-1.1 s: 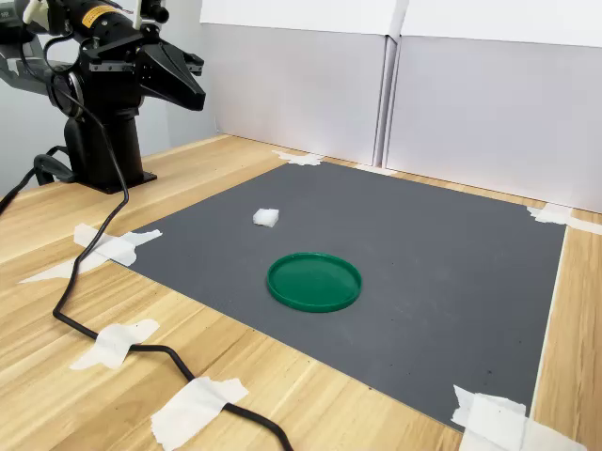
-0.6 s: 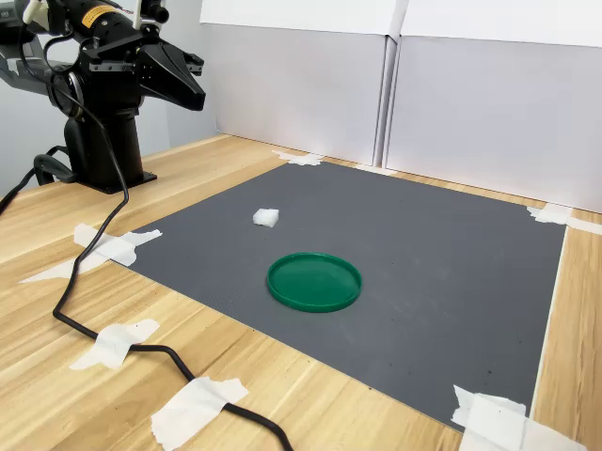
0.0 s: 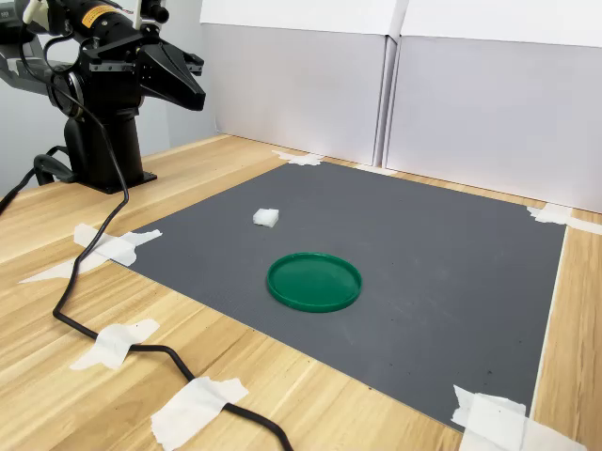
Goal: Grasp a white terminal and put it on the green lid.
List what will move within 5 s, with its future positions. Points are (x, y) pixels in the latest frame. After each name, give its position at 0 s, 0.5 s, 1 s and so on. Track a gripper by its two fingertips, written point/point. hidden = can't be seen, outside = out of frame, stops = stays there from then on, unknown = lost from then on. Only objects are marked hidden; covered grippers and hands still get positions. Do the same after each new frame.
white terminal block: (266, 217) (266, 217) (266, 217) (266, 217) (266, 217) (266, 217) (266, 217) (266, 217) (266, 217) (278, 223) (298, 234)
black robot gripper: (200, 103)/(204, 101) (201, 103)/(205, 101) (206, 103)/(210, 101) (204, 83)/(207, 81) (207, 95)/(213, 91) (219, 154)/(230, 148) (251, 175)/(271, 157) (254, 210)/(274, 190) (255, 229)/(275, 209) (268, 239)/(285, 219) (291, 248)/(303, 230)

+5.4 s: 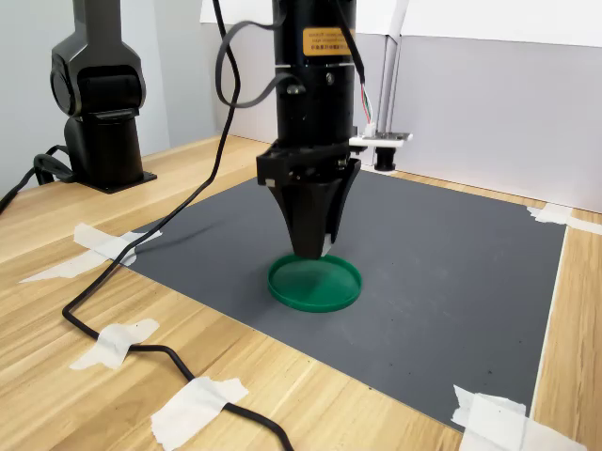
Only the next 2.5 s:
white terminal block: (314, 242) (312, 256) (311, 269) stops
black robot gripper: (309, 256)/(318, 240) (308, 265)/(320, 246) (307, 275)/(322, 252) (325, 217)/(336, 202) (316, 128)/(321, 125) (259, 122)/(263, 119)

